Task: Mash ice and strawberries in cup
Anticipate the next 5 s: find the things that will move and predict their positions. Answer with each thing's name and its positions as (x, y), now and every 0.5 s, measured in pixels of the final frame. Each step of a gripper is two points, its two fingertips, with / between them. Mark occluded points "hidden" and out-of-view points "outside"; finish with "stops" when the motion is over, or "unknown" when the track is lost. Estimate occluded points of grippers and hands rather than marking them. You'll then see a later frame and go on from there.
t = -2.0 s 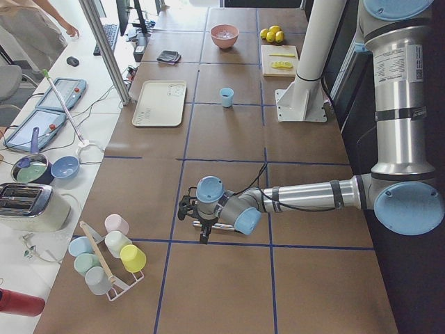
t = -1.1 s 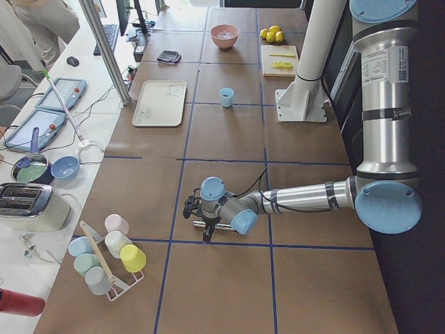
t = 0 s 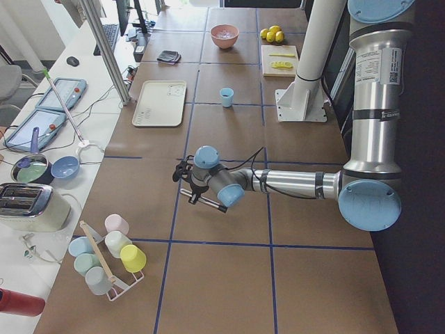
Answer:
steel muddler with black tip: (204, 200) (201, 142) (205, 93) (220, 66) (223, 69) (227, 72) (228, 79) (227, 79) (225, 75) (221, 65) (216, 70)
robot's left gripper: (196, 202)/(199, 197) (180, 133)/(184, 129) (202, 85)/(207, 82) (216, 56)/(222, 55) (219, 55)/(224, 55) (225, 65)/(230, 65) (226, 72)/(231, 71) (228, 75)/(233, 75) (224, 69)/(229, 68) (215, 59)/(220, 58) (215, 54)/(220, 54)

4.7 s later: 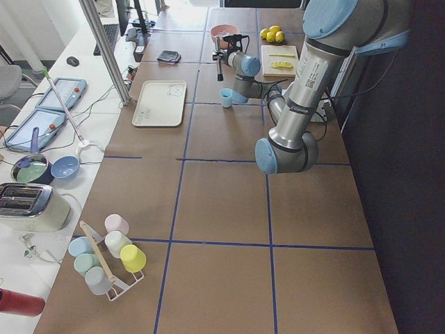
steel muddler with black tip: (218, 59) (214, 80) (210, 107) (210, 147) (209, 186) (209, 217) (212, 223) stops
robot's left gripper: (215, 53)/(220, 52) (212, 65)/(216, 65) (199, 103)/(204, 102) (185, 155)/(189, 153) (194, 201)/(196, 196) (201, 222)/(201, 217) (206, 227)/(206, 219) (208, 222)/(212, 203) (198, 232)/(206, 211) (204, 241)/(212, 217) (201, 237)/(210, 213)

